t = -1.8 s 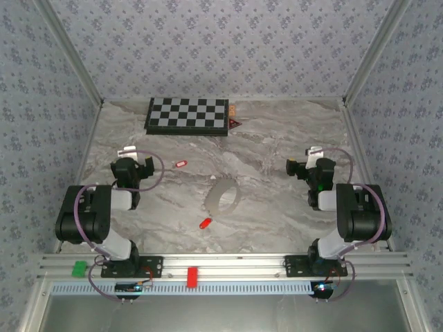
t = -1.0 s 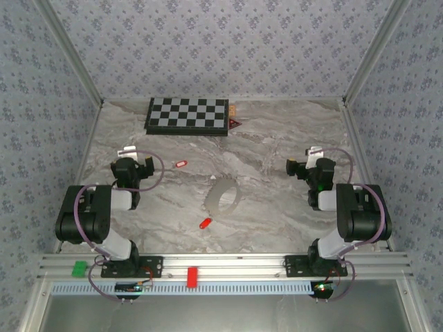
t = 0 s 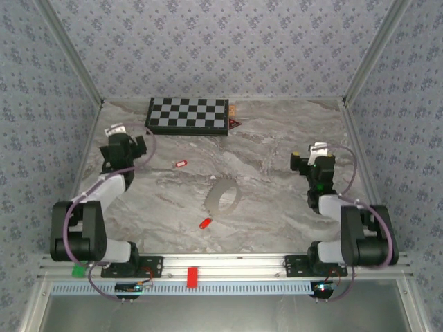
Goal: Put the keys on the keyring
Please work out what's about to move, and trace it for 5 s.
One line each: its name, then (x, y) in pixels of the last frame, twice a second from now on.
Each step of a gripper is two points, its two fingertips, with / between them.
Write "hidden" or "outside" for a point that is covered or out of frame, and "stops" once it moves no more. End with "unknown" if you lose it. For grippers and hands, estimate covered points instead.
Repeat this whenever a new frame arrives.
large metal keyring plate: (223, 197) (223, 197) (223, 197) (223, 197) (223, 197) (223, 197) (223, 190) (222, 180) (219, 171) (212, 169) (205, 167)
solid red key tag: (206, 223) (206, 223) (206, 223) (206, 223) (206, 223) (206, 223) (207, 208) (219, 184) (233, 158) (223, 161) (214, 163)
robot's left gripper: (110, 146)/(135, 139) (111, 158)/(132, 142) (151, 174)/(173, 166) (181, 191)/(195, 190) (194, 206)/(202, 205) (200, 207)/(203, 207) (203, 197)/(203, 197) (205, 179)/(205, 179) (211, 165)/(211, 165) (215, 164)/(215, 164) (212, 159)/(212, 159)
robot's right gripper: (298, 153)/(322, 155) (314, 141)/(333, 153) (272, 148)/(292, 153) (254, 161)/(276, 162) (254, 162)/(276, 163) (253, 162)/(275, 163) (253, 162)/(275, 163) (256, 162)/(278, 161) (248, 161)/(264, 156) (246, 163)/(261, 155) (241, 169)/(256, 159)

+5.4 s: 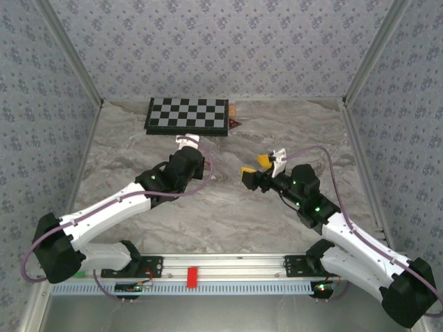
large metal keyring plate: (199, 166) (206, 165) (214, 165) (226, 169) (227, 169) (219, 169) (213, 181) (211, 185) (209, 186) stops
solid red key tag: (206, 165) hidden hidden hidden hidden hidden hidden hidden (233, 182) hidden hidden
robot's left gripper: (193, 154)/(193, 154) (189, 159)/(189, 159) (196, 162)/(196, 162) (211, 179)/(211, 179) (213, 171)/(213, 171) (203, 165)/(203, 165) (215, 183)/(215, 183) (223, 190)/(228, 189) (197, 175)/(203, 174) (185, 181)/(193, 180) (179, 179)/(189, 177)
robot's right gripper: (242, 168)/(257, 159) (232, 181)/(238, 177) (224, 182)/(229, 181) (246, 171)/(251, 171) (249, 175)/(254, 175) (246, 178)/(251, 178) (244, 182)/(249, 182) (249, 176)/(255, 177) (235, 190)/(242, 187) (219, 200)/(226, 194) (222, 200)/(226, 196)

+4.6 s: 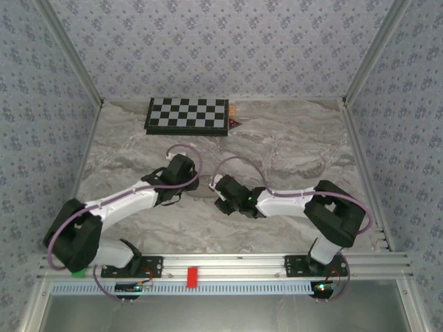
robot's left gripper: (183, 179)/(193, 177) (178, 179)/(189, 177) (176, 177)/(187, 175) (175, 177)/(187, 175) (174, 180)/(185, 178) stops
robot's right gripper: (220, 201)/(226, 195) (223, 198)/(225, 197) (223, 183)/(223, 183) (219, 192)/(225, 187) (216, 192)/(224, 187) (218, 195)/(226, 190) (218, 195)/(225, 191) (224, 195)/(230, 192) (226, 193)/(228, 193) (231, 190)/(233, 188) (232, 187)/(232, 187)

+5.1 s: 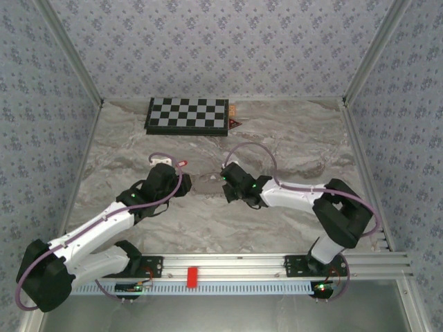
large metal keyring plate: (210, 184) (217, 181) (241, 174) (231, 171) (223, 161) (219, 160) (230, 171) (226, 163) (226, 163) (226, 176) (224, 178)
solid red key tag: hidden hidden hidden (230, 158) (222, 149) (215, 149) (235, 156) (226, 147) hidden hidden hidden
robot's left gripper: (174, 181)/(186, 178) (176, 180)/(188, 178) (178, 177)/(190, 175) (189, 164)/(201, 166) (200, 154)/(209, 159) (213, 146)/(219, 151) (219, 144)/(223, 147) (225, 145)/(226, 146) (226, 147)/(226, 147) (225, 156)/(225, 156) (226, 162)/(226, 162)
robot's right gripper: (232, 186)/(232, 186) (233, 184)/(233, 184) (237, 160)/(237, 160) (235, 150)/(235, 150) (233, 145)/(233, 145) (232, 142)/(232, 142) (230, 144)/(230, 144) (229, 145)/(229, 145) (233, 147)/(234, 144) (238, 157)/(242, 152) (232, 162)/(234, 157)

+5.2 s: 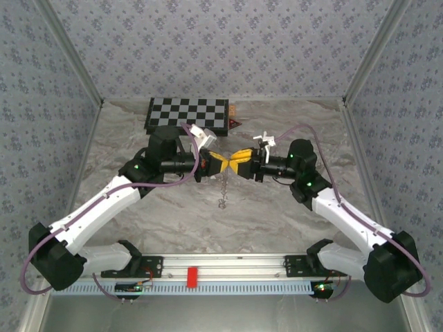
large metal keyring plate: (224, 178) (228, 176) (221, 172) (225, 167) (224, 167) (224, 167) (227, 167) (229, 167) (227, 168) (226, 171) (226, 174)
solid red key tag: hidden hidden hidden (227, 151) hidden hidden hidden (233, 142) hidden (229, 158) hidden
robot's left gripper: (227, 162)/(227, 162) (226, 162)/(226, 162) (221, 154)/(225, 159) (216, 149)/(219, 154) (221, 147)/(223, 151) (223, 146)/(225, 149) (225, 146)/(226, 148) (226, 147)/(226, 147) (226, 152)/(226, 152) (226, 155)/(226, 155) (226, 158)/(226, 158)
robot's right gripper: (230, 163)/(232, 158) (228, 163)/(228, 163) (229, 156)/(229, 156) (229, 152)/(229, 152) (229, 150)/(229, 150) (229, 147)/(229, 147) (228, 148)/(228, 148) (229, 148)/(229, 148) (237, 154)/(240, 149) (231, 162)/(234, 157) (229, 160)/(231, 157)

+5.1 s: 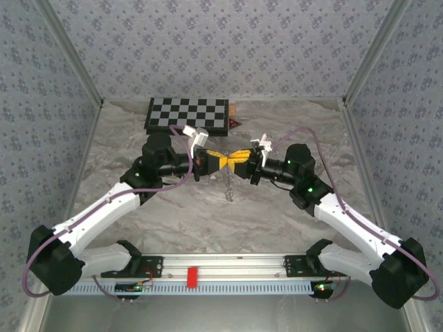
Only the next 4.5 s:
robot's right gripper: (229, 161)/(230, 157) (228, 160)/(229, 158) (228, 157)/(228, 157) (230, 154)/(230, 154) (231, 151)/(231, 151) (232, 151)/(232, 151) (239, 153)/(241, 148) (236, 157)/(238, 154) (231, 158)/(232, 156) (231, 158)/(231, 158)

